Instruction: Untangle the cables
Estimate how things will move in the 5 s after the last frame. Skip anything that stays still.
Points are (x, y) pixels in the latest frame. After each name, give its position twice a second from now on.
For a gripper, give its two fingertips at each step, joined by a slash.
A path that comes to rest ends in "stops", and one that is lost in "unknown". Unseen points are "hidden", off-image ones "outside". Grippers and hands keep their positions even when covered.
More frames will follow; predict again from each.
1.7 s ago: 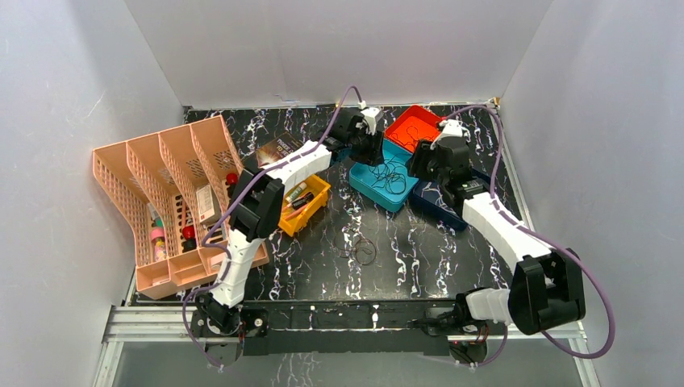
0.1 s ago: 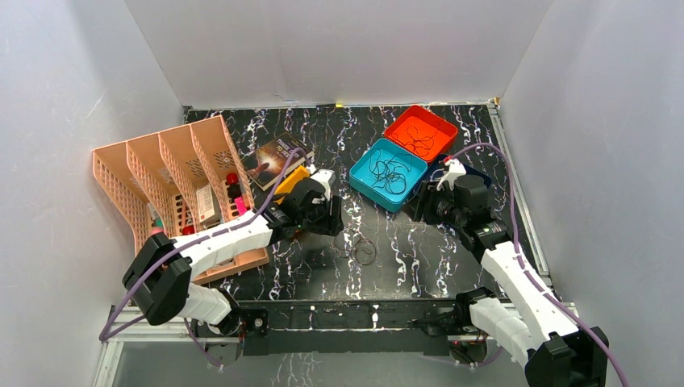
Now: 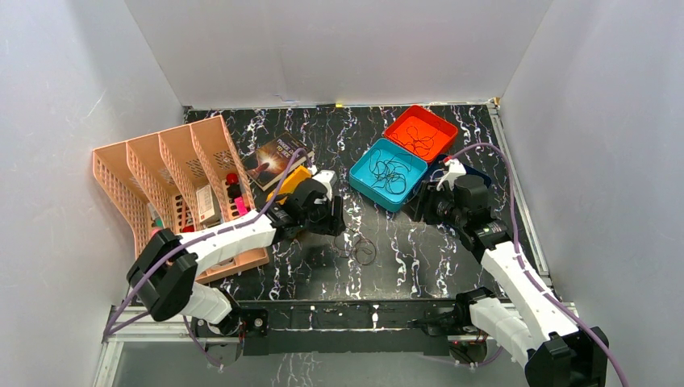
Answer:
thin dark brown cable: (358, 249) (358, 249) (358, 249) (358, 249) (359, 250) (356, 242) (349, 222) (345, 210) (341, 197) (336, 163) (356, 163)
robot's left gripper: (328, 223)/(344, 227) (328, 226)/(342, 227) (332, 232)/(344, 234) (337, 235)/(346, 235) (341, 237)/(344, 237) (340, 223)/(341, 224) (338, 204)/(339, 204) (337, 200)/(338, 200) (342, 171)/(343, 172) (332, 136)/(334, 137) (333, 138)/(335, 139)
robot's right gripper: (402, 207)/(415, 207) (401, 209)/(414, 209) (400, 210)/(413, 210) (400, 210)/(413, 210) (400, 210)/(413, 210) (395, 211)/(411, 211) (360, 212)/(375, 207) (341, 201)/(356, 196) (335, 207)/(350, 203) (349, 225)/(363, 220) (379, 213)/(398, 210)

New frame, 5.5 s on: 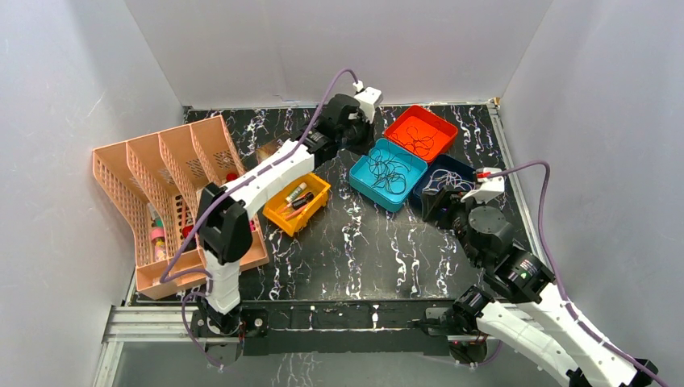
thin dark brown cable: (375, 164) (382, 165) (386, 170) (387, 172) (385, 172) stops
robot's left gripper: (373, 143)/(375, 144) (385, 139)/(386, 140) (382, 162)/(383, 163) (379, 164)/(385, 167) (378, 148)/(391, 154) (372, 142)/(387, 150) (370, 155)/(384, 162) (370, 161)/(383, 168) (373, 162)/(385, 168) (363, 136)/(378, 144) (302, 159)/(327, 166)
robot's right gripper: (422, 193)/(445, 195) (422, 196)/(445, 197) (418, 201)/(441, 202) (417, 202)/(439, 203) (415, 203)/(438, 204) (415, 203)/(437, 204) (412, 205)/(434, 205) (412, 205)/(434, 205) (411, 206)/(434, 207) (413, 206)/(436, 206) (410, 201)/(440, 198)

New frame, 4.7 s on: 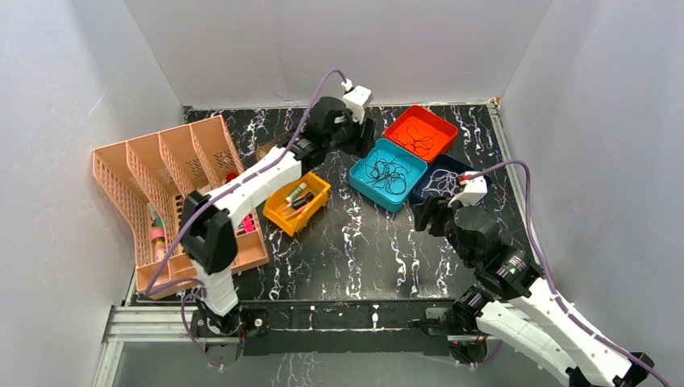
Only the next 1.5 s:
robot's left gripper: (358, 135)/(374, 143) (293, 161)/(320, 167) (232, 195)/(269, 191) (216, 216)/(251, 207)
robot's right gripper: (413, 206)/(436, 206) (410, 199)/(441, 196) (414, 188)/(447, 183) (420, 192)/(453, 189)

